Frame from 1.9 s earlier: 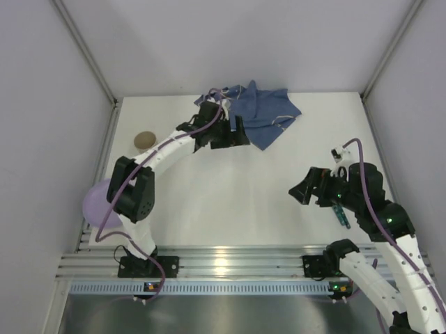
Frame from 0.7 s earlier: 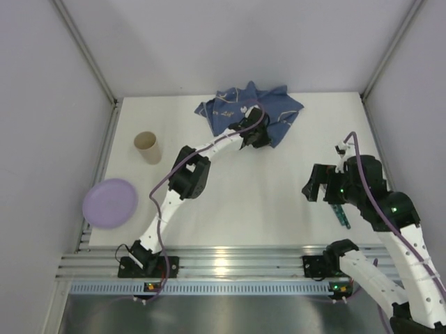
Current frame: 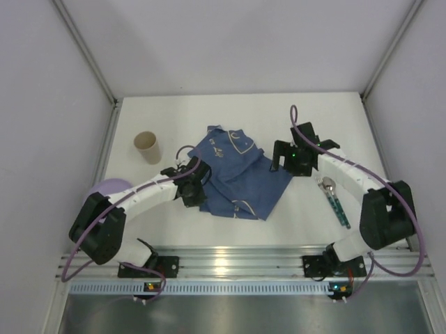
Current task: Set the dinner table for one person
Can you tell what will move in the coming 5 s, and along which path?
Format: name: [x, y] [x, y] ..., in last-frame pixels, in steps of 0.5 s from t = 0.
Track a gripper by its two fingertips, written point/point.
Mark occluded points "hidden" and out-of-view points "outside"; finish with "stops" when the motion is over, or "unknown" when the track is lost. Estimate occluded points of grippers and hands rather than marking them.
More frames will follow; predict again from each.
blue cloth placemat: [239, 175] [234, 176] [239, 132] [245, 119] [235, 154] [237, 174] [240, 179] stops
beige cup: [147, 147] [147, 147] [147, 147] hidden [147, 147] [147, 147] [147, 147] [147, 147] [153, 144] [190, 138] [220, 149]
robot's left gripper: [201, 204]/[201, 204] [199, 205]/[199, 205] [213, 156]/[213, 156] [184, 129]/[184, 129] [173, 205]/[173, 205] [168, 206]/[171, 204] [139, 153]/[162, 137] [119, 149]/[137, 135] [141, 148]/[141, 148] [168, 123]/[169, 123] [207, 144]/[207, 144]
robot's right gripper: [272, 170]/[294, 173] [271, 176]/[282, 178] [263, 128]/[263, 128] [321, 93]/[321, 93] [289, 172]/[289, 173] [287, 195]/[308, 205] [291, 189]/[315, 197] [291, 191]/[315, 199] [290, 191]/[313, 198] [251, 131]/[274, 134] [226, 143]/[248, 145]

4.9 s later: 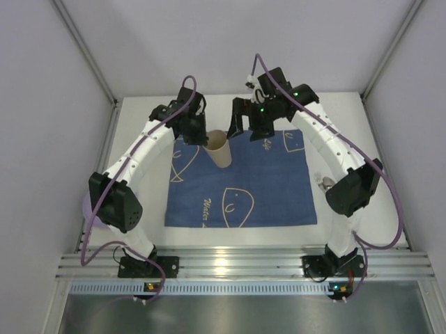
beige cup: [218, 148] [229, 152] [235, 152] [236, 158] [239, 161] [240, 160] [240, 169] [287, 127] [289, 132] stops
robot's left gripper: [205, 144]/[206, 144] [217, 145]/[218, 145] [224, 146]/[224, 146] [223, 151]/[224, 151] [229, 152]/[229, 152] [229, 153]/[230, 153] [221, 153]/[244, 158] [148, 169]/[172, 162] [137, 182]/[161, 177] [126, 194]/[149, 186] [135, 198]/[144, 194]
robot's right gripper: [228, 138]/[250, 140] [221, 155]/[243, 155] [232, 156]/[253, 158] [254, 133]/[275, 139] [250, 138]/[270, 142] [248, 158]/[267, 162] [253, 164]/[253, 164] [297, 129]/[298, 129] [300, 131]/[300, 132] [283, 136]/[305, 142] [289, 107]/[314, 114]

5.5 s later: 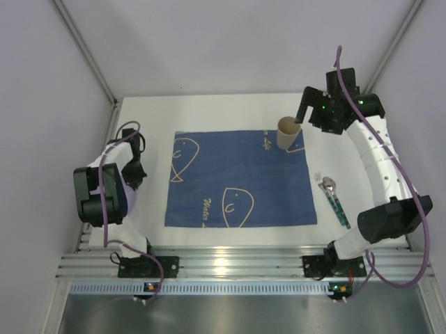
purple plate: [111, 198] [194, 178] [228, 186] stops
green-handled spoon: [337, 202] [337, 202] [337, 202] [337, 202] [338, 202] [338, 198] [310, 176] [287, 182] [277, 187] stops
green-handled fork: [331, 200] [331, 200] [331, 200] [331, 200] [331, 200] [324, 200] stops
robot's left gripper: [136, 188]/[136, 188] [233, 159]/[233, 159] [251, 192]/[256, 193] [242, 184]/[265, 188] [227, 180]/[249, 182] [224, 178]/[246, 181] [227, 174]/[249, 176] [219, 171]/[242, 171] [208, 175]/[232, 174] [215, 178]/[238, 178] [218, 176]/[241, 176]
robot's right gripper: [296, 121]/[322, 129] [316, 128]/[344, 138] [325, 162]/[354, 172] [324, 189]/[346, 200] [330, 190]/[343, 198] [340, 192]/[341, 192] [327, 169]/[328, 169] [286, 172]/[286, 172] [274, 174]/[291, 175] [311, 192]/[328, 198] [318, 202]/[323, 204]

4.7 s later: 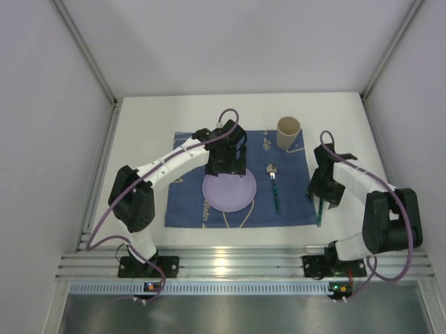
green-handled fork: [321, 200] [321, 197] [325, 181] [325, 164] [321, 156] [321, 157] hidden hidden [191, 177] [191, 179] [190, 182]
robot's left gripper: [218, 175]/[241, 176] [218, 176]/[240, 177] [237, 170]/[260, 173] [291, 189]/[312, 200] [300, 190]/[317, 199] [303, 189]/[308, 191] [297, 185]/[300, 186] [223, 185]/[226, 185] [184, 193]/[187, 192] [190, 202]/[193, 201] [181, 187]/[195, 185]
robot's right gripper: [314, 201]/[329, 207] [319, 203]/[320, 203] [327, 178]/[329, 178] [323, 166]/[324, 167] [317, 170]/[318, 171] [315, 170]/[317, 171] [303, 166]/[318, 174] [315, 148]/[338, 157] [308, 163]/[330, 172] [307, 167]/[333, 176] [308, 167]/[335, 175]

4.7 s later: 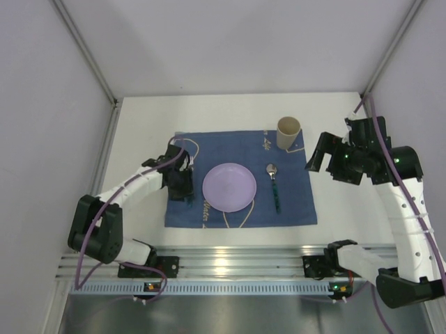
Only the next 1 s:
robot's left gripper: [184, 200]/[194, 198] [177, 160]/[197, 157] [149, 144]/[176, 139]
robot's right gripper: [307, 167]/[334, 176] [308, 164]/[335, 169] [315, 192]/[340, 193]

